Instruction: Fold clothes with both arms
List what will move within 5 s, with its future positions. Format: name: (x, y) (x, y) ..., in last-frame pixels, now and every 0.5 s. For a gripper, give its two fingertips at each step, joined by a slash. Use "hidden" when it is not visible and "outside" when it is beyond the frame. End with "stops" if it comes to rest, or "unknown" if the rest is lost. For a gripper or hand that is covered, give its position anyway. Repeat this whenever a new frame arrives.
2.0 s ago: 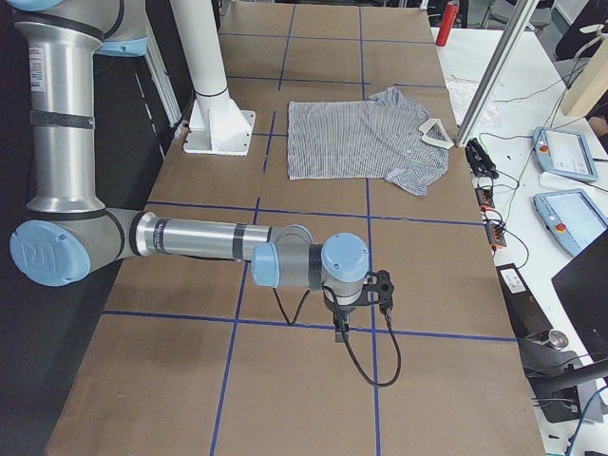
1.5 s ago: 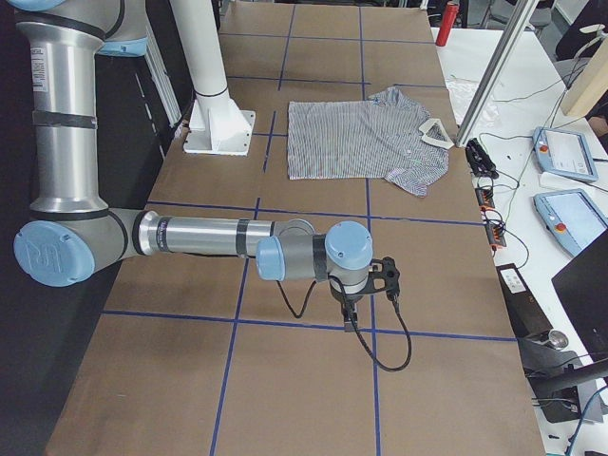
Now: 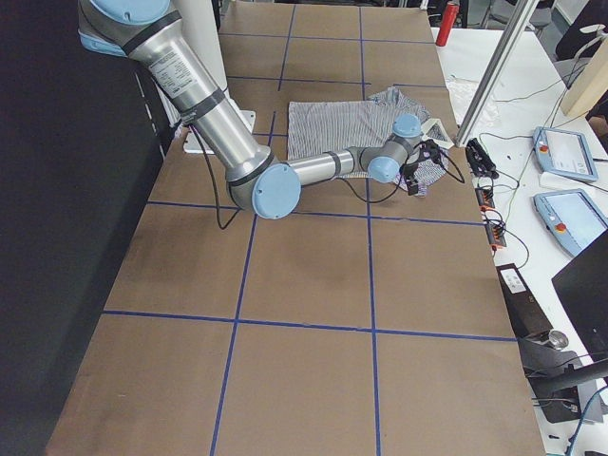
robot's left gripper: outside/(366, 3) outside/(367, 4) outside/(366, 4) outside/(366, 4) outside/(366, 3) outside/(367, 3) outside/(367, 3) outside/(367, 4) outside/(366, 4) (376, 6)/(370, 11) (382, 31)/(379, 37)
robot's right gripper: (402, 175)/(410, 194) (411, 179)/(419, 196) (418, 183)/(424, 199) (419, 188)/(425, 201) (421, 193)/(423, 198) (422, 188)/(422, 188) (416, 158)/(416, 158) (412, 137)/(412, 137) (416, 136)/(416, 137) (407, 125)/(412, 136) (400, 119)/(406, 136)

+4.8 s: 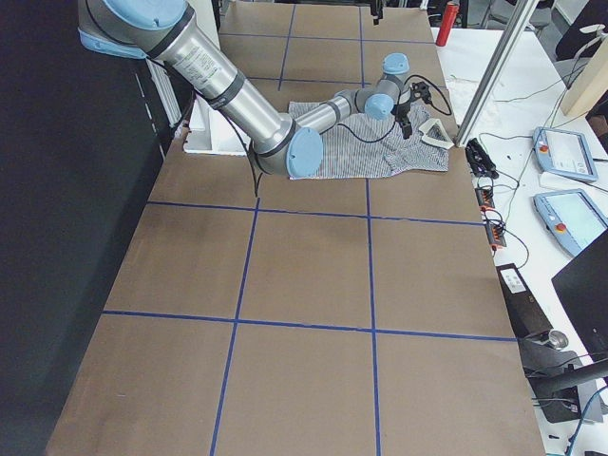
robot's left gripper: (380, 21)/(376, 27) (386, 48)/(386, 56) (397, 64)/(401, 73) (394, 80)/(398, 90) (394, 83)/(397, 93) (394, 84)/(396, 93) (394, 85)/(396, 92) (396, 89)/(396, 89) (397, 88)/(397, 88) (398, 108)/(398, 108) (403, 115)/(403, 115)
robot's right gripper: (399, 122)/(406, 138) (406, 124)/(411, 143) (403, 138)/(409, 158) (398, 141)/(405, 161) (394, 139)/(403, 159) (392, 140)/(401, 159) stops

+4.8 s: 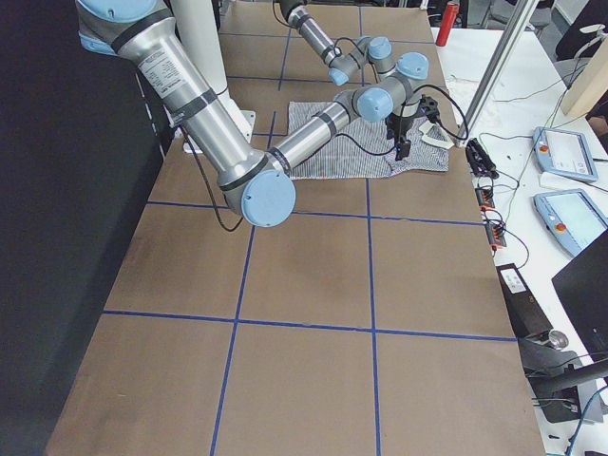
robot's left gripper: (401, 114)/(401, 114) (404, 116)/(405, 116) (405, 117)/(406, 118) (392, 111)/(398, 116) (366, 78)/(369, 85) (355, 62)/(357, 69) (354, 61)/(356, 68) (354, 60)/(356, 67) (354, 61)/(357, 68) (354, 61)/(357, 68) (335, 67)/(339, 74)
robot's right gripper: (389, 140)/(398, 160) (389, 142)/(397, 161) (388, 144)/(397, 163) (380, 151)/(387, 172) (338, 153)/(338, 172) (304, 158)/(301, 175) (297, 163)/(293, 180) (296, 169)/(293, 184) (296, 173)/(294, 182) (295, 176)/(295, 177) (296, 167)/(296, 167)

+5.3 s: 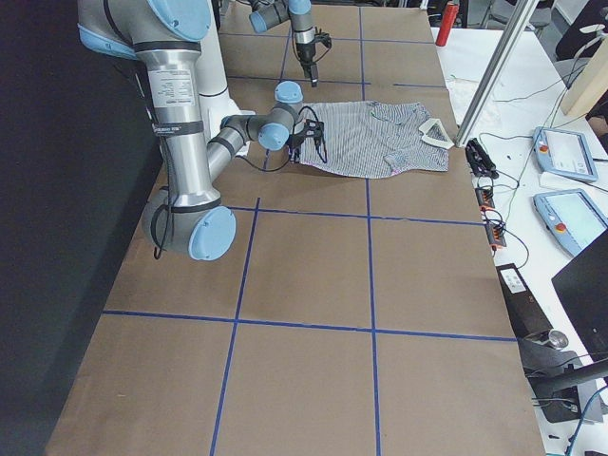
striped polo shirt: (368, 138) (368, 138) (368, 138) (368, 138) (368, 138) (368, 138) (367, 138) (367, 138) (353, 138) (334, 139) (339, 140)
robot's left gripper: (313, 77)/(319, 85) (290, 92)/(297, 102) (288, 96)/(295, 107) (288, 97)/(294, 107) (288, 98)/(294, 108) (288, 100)/(293, 109) (289, 104)/(292, 108) (290, 105)/(290, 105) (287, 93)/(287, 93) (269, 83)/(269, 83) (268, 78)/(268, 78)
robot's right gripper: (297, 163)/(297, 163) (299, 160)/(299, 161) (299, 160)/(299, 160) (299, 160)/(299, 160) (299, 159)/(299, 160) (300, 160)/(300, 160) (300, 160)/(300, 160) (301, 160)/(301, 160) (290, 163)/(290, 163) (260, 151)/(259, 151) (268, 146)/(268, 146)

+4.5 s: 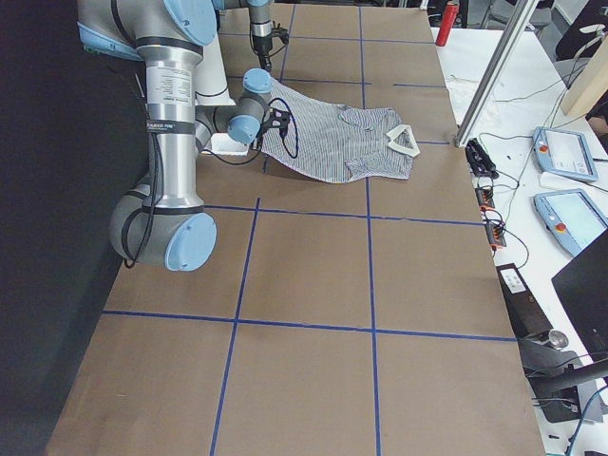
striped polo shirt: (333, 139) (340, 140) (347, 141) (355, 141) (364, 141) (372, 141) stops
robot's left gripper: (268, 82)/(268, 82) (269, 78)/(269, 78) (308, 71)/(308, 71) (351, 83)/(351, 83) (378, 85)/(378, 85) (386, 89)/(386, 90) (388, 91)/(388, 92) (390, 92)/(390, 92) (388, 87)/(394, 92) (383, 82)/(392, 87) (382, 81)/(391, 86)
robot's right gripper: (258, 150)/(258, 150) (270, 145)/(270, 146) (319, 140)/(319, 140) (367, 144)/(367, 144) (397, 148)/(397, 148) (412, 157)/(412, 158) (415, 155)/(415, 155) (411, 153)/(411, 153) (409, 149)/(409, 162) (372, 159)/(372, 179) (344, 170)/(345, 189)

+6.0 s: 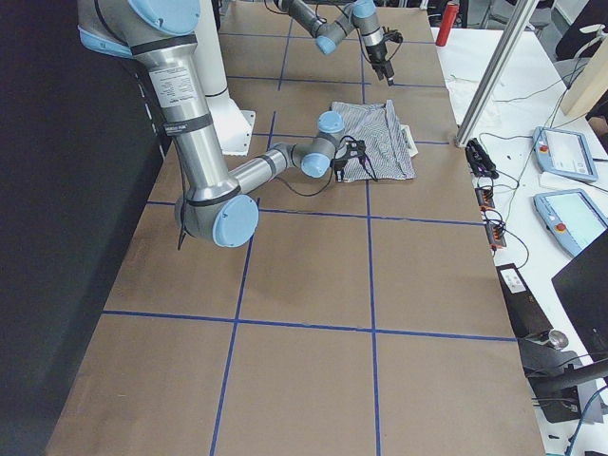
striped polo shirt: (373, 142) (360, 148) (341, 156) (315, 166) (307, 167) stops
robot's left gripper: (382, 81)/(391, 86) (382, 81)/(391, 86) (381, 82)/(389, 87) (376, 85)/(384, 90) (367, 90)/(374, 95) (331, 103)/(341, 109) (308, 114)/(318, 122) (302, 118)/(312, 126) (305, 121)/(310, 125) (307, 123)/(308, 124) (326, 114)/(326, 115)
robot's right gripper: (341, 180)/(341, 182) (338, 178)/(338, 178) (297, 176)/(297, 177) (249, 177)/(249, 177) (244, 163)/(242, 170) (279, 129)/(274, 149) (296, 122)/(291, 143) (298, 122)/(293, 143) (299, 121)/(294, 142) stops

